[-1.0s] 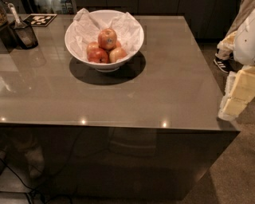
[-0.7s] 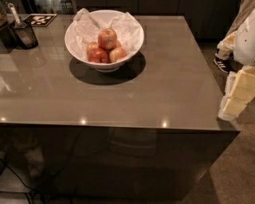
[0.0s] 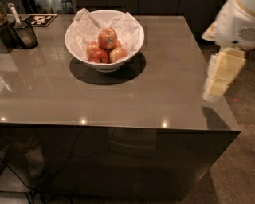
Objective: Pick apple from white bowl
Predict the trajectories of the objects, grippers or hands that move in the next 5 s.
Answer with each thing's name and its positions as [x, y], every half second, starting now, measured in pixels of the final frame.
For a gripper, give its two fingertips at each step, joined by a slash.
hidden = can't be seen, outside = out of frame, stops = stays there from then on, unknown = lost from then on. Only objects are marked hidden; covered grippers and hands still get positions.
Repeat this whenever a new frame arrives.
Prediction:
robot gripper with yellow fingers: [210, 99]/[211, 75] [177, 70]/[176, 48] [152, 56]/[152, 34] [131, 49]/[132, 29] [110, 42]/[112, 23] [106, 40]/[108, 22] [101, 38]/[104, 20] [100, 38]/[102, 21] [104, 41]/[106, 25] [104, 47]/[106, 31] [103, 52]/[106, 35]

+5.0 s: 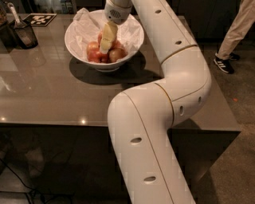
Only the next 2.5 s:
red apple with sticker: [108, 39] [108, 39] [107, 39] [106, 38] [105, 32] [104, 29]
robot gripper with yellow fingers: [103, 52]/[106, 35] [103, 53]/[106, 37] [102, 50]/[105, 38] [102, 46]/[105, 36] [100, 41]/[104, 31] [100, 37]/[103, 27]

